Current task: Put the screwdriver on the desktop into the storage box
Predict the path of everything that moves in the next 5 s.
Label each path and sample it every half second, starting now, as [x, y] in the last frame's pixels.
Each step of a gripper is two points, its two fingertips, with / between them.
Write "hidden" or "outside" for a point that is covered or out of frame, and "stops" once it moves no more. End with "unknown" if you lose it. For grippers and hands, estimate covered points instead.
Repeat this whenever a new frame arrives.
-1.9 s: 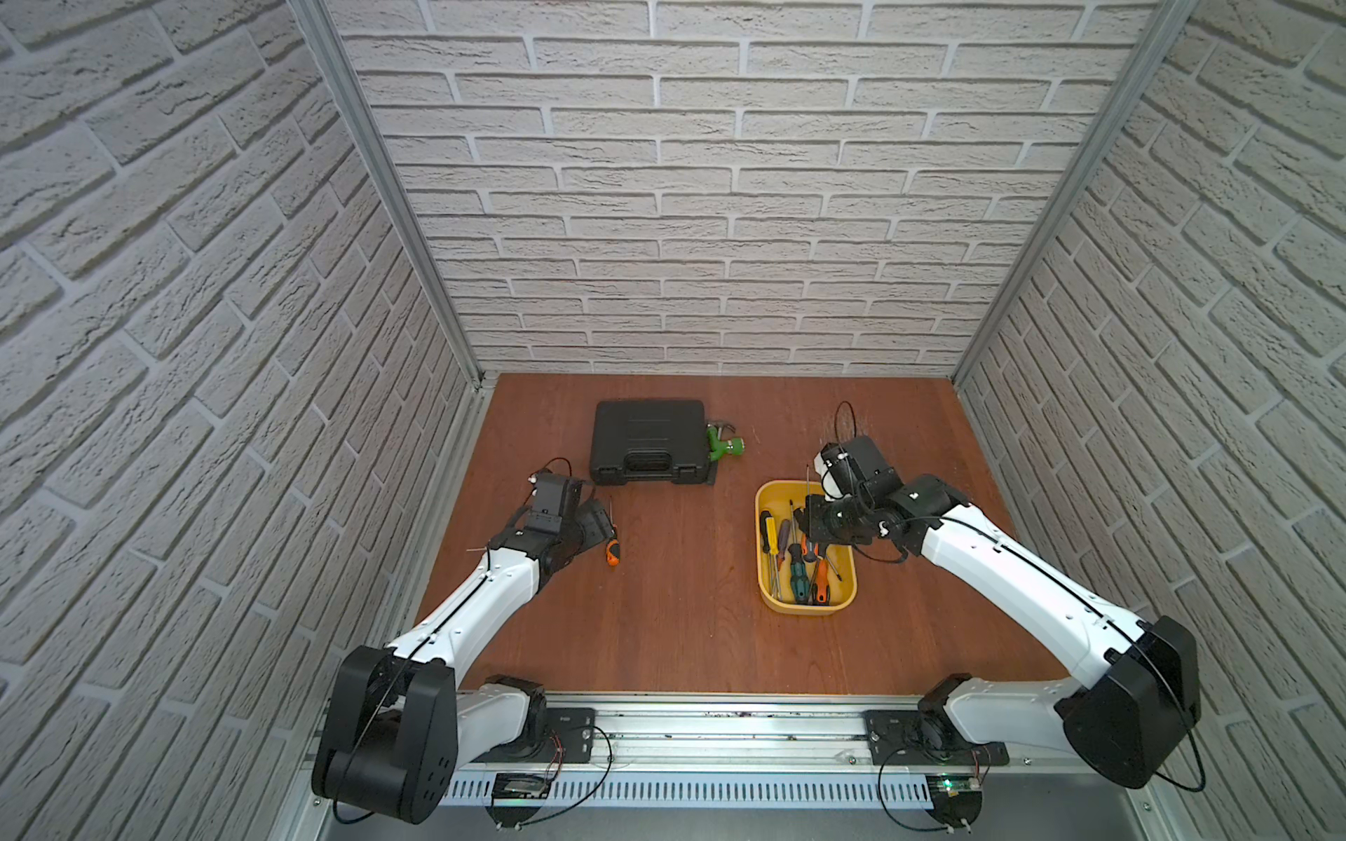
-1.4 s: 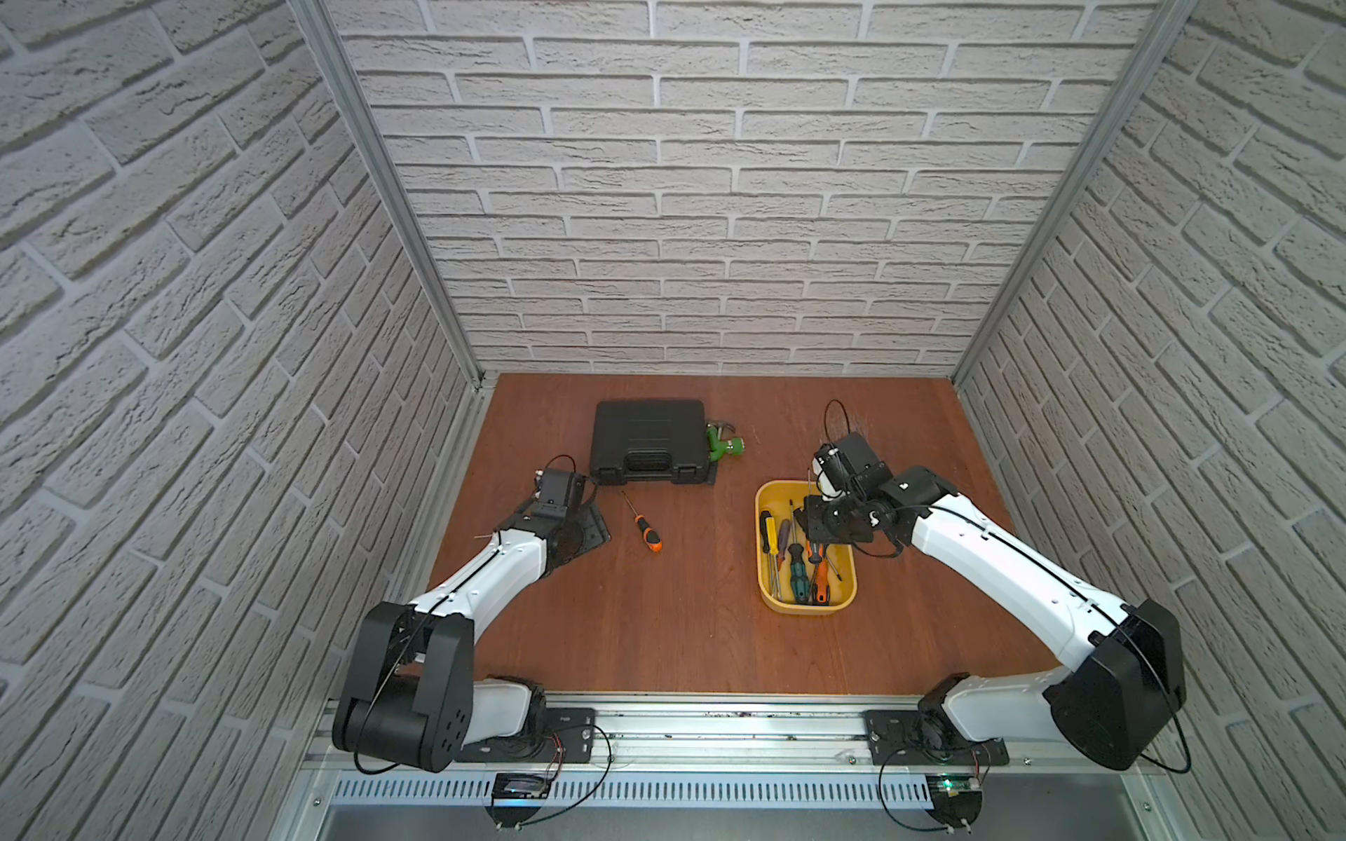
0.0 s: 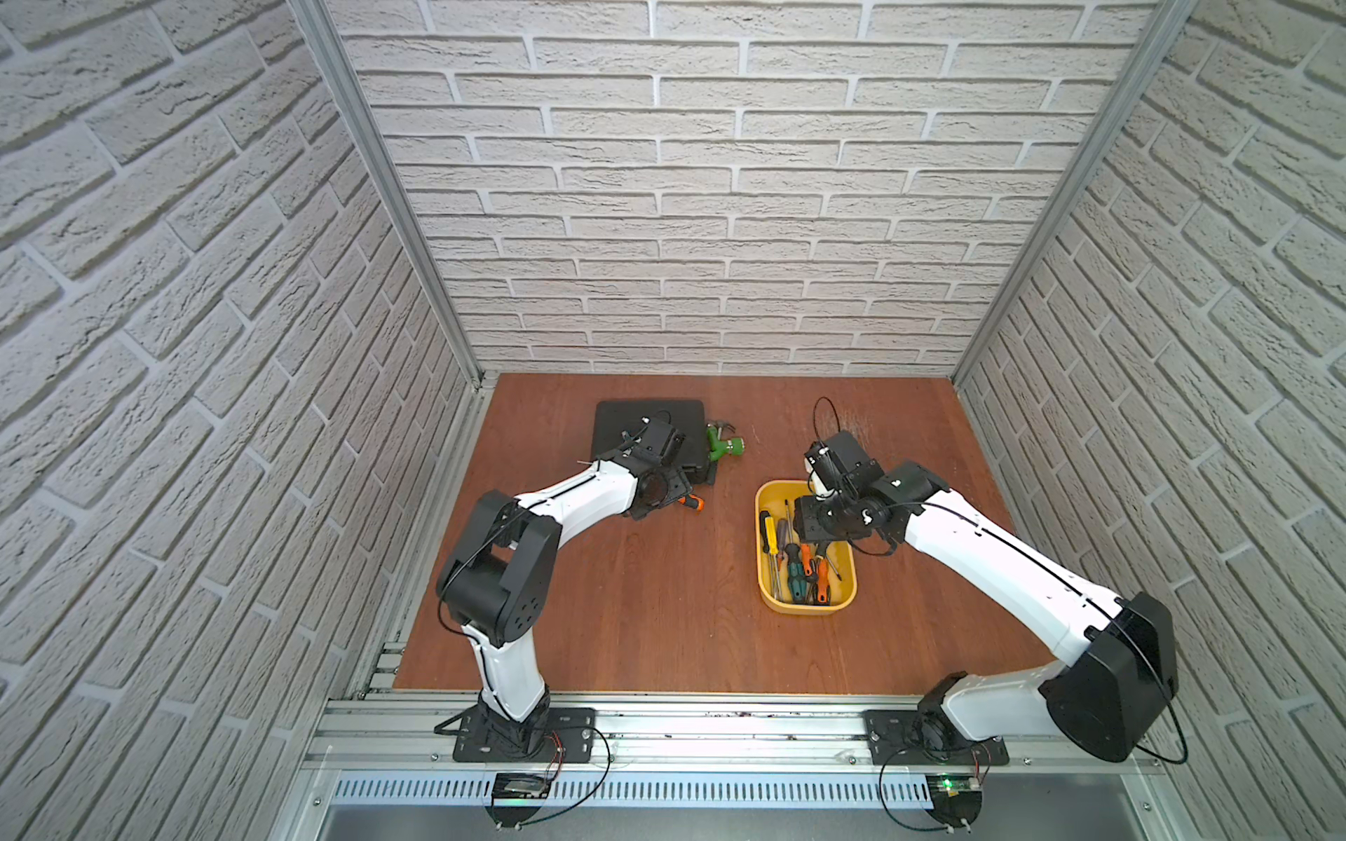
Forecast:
orange and black screwdriver: [679, 500] hidden hidden hidden [683, 534] [679, 540] [675, 545] [705, 505] [725, 479] [741, 473] [754, 474]
robot's left gripper: [650, 503]/[682, 486] [665, 509]/[695, 492] [674, 502]/[703, 484] [669, 529]/[697, 515] [670, 531]/[702, 512] [669, 540]/[691, 528] [672, 545]/[682, 541] [705, 512]/[713, 507] [727, 484]/[731, 479] [752, 484]/[754, 480] [756, 486]/[759, 483]
robot's right gripper: [795, 526]/[822, 525] [798, 526]/[823, 525] [796, 525]/[820, 524] [798, 523]/[822, 522] [800, 524]/[823, 522] [800, 524]/[823, 522] [786, 522]/[809, 522] [746, 520]/[767, 521] [736, 514]/[758, 513] [744, 509]/[763, 509] [750, 508]/[760, 508]

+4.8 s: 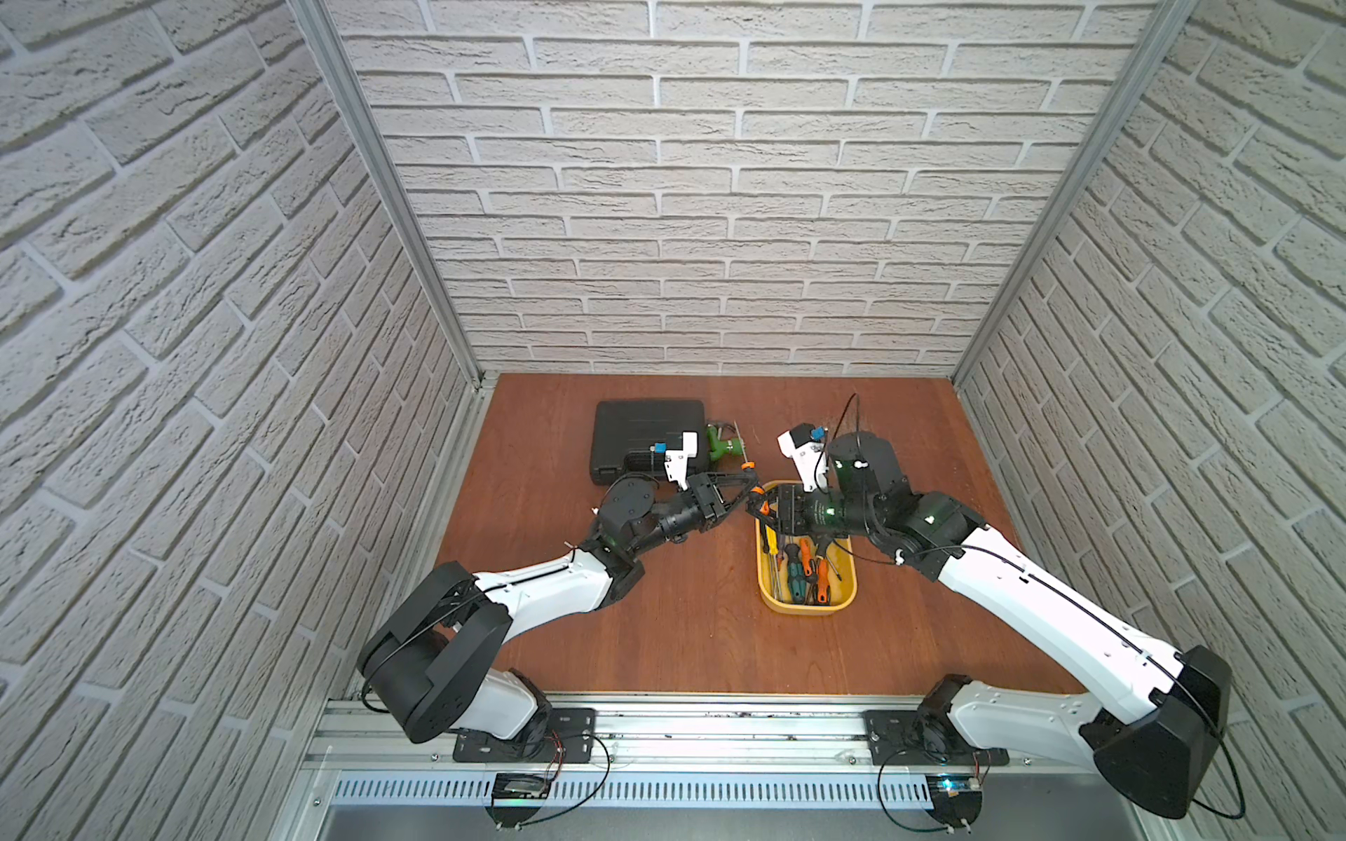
orange and black screwdriver: [751, 473] [757, 475] [782, 490] [805, 513] [803, 524] [799, 530] hidden hidden hidden hidden hidden
robot's left gripper: [756, 485]/[759, 482] [747, 494]/[759, 485] [691, 479]/[733, 478] [629, 495]/[675, 490] [626, 512]/[674, 507] [626, 516]/[675, 512] [633, 520]/[683, 517] [642, 525]/[691, 522] [654, 530]/[704, 531] stops
robot's right gripper: [748, 506]/[760, 506] [756, 511]/[766, 511] [784, 511]/[797, 510] [802, 540]/[816, 540] [802, 541]/[816, 542] [799, 545]/[813, 546] [793, 550]/[807, 551] [788, 557]/[801, 558] stops

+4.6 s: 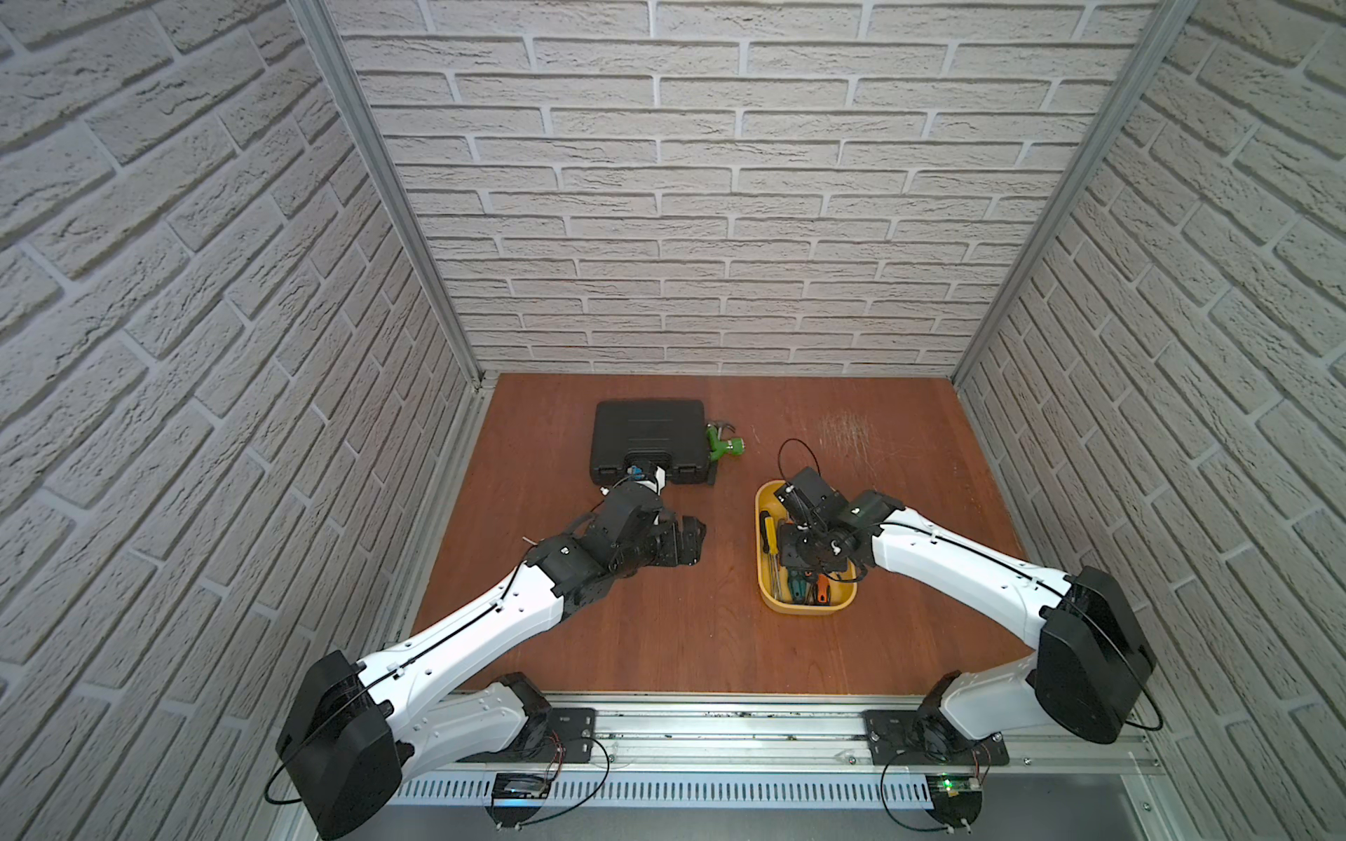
robot's left gripper: [656, 530]/[705, 530] [656, 530]/[705, 530] [659, 532]/[708, 533] [664, 526]/[713, 527] [664, 526]/[713, 528] [664, 526]/[713, 528] [664, 526]/[713, 528] [661, 521]/[711, 523] [635, 507]/[688, 512] [550, 503]/[610, 494] [474, 501]/[532, 477]
robot's right gripper: [786, 557]/[799, 558] [786, 560]/[799, 562] [786, 563]/[800, 565] [786, 563]/[800, 565] [786, 563]/[800, 565] [786, 563]/[800, 565] [780, 566]/[803, 568] [781, 540]/[813, 542] [827, 497]/[867, 506] [841, 486]/[897, 499] [850, 479]/[907, 491]

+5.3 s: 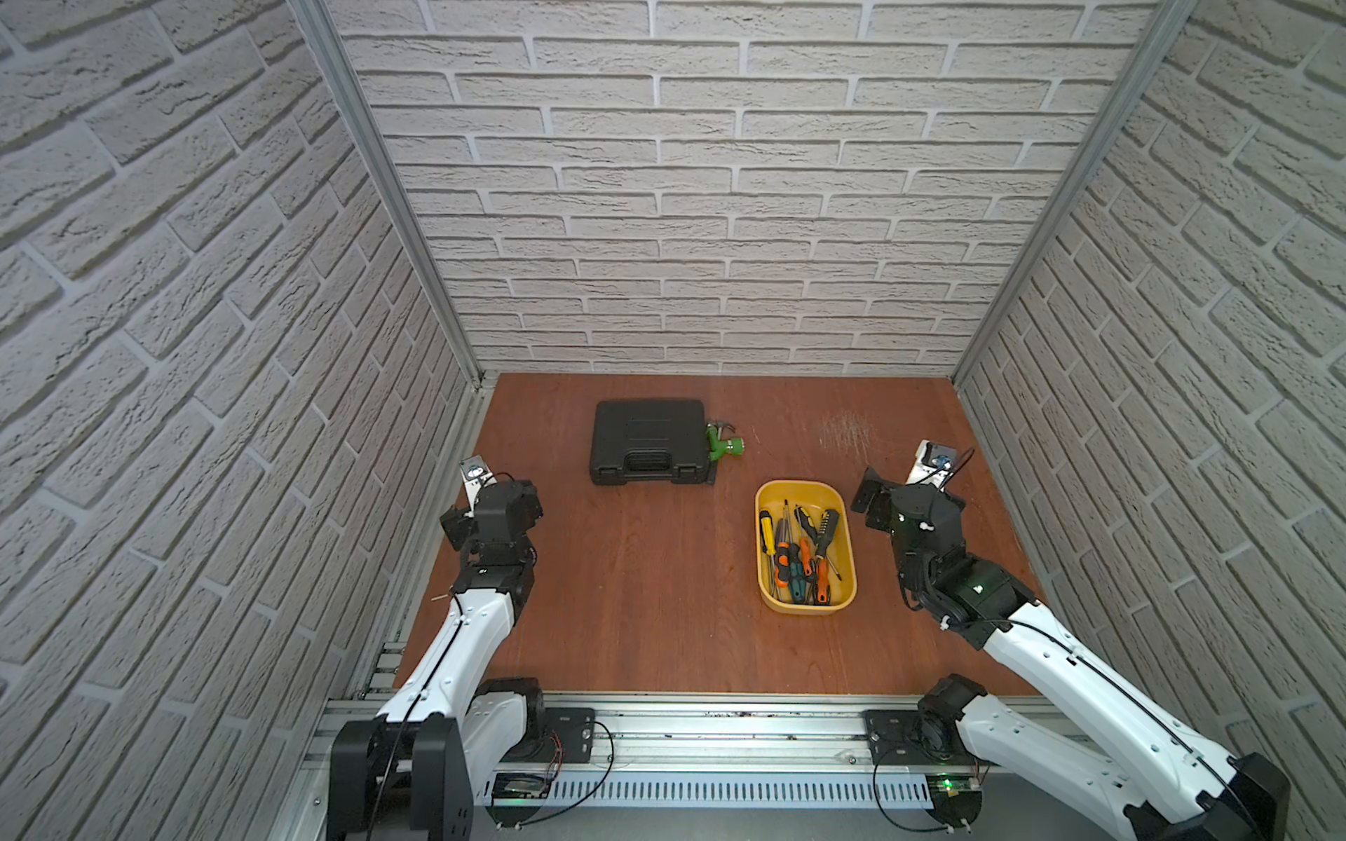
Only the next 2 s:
robot's left gripper: [457, 508]/[511, 485] [492, 508]/[543, 498] [498, 496]/[549, 489] stops
robot's right gripper: [868, 470]/[927, 485] [915, 479]/[971, 501] [882, 481]/[936, 489] [855, 495]/[903, 494] [862, 484]/[912, 486]

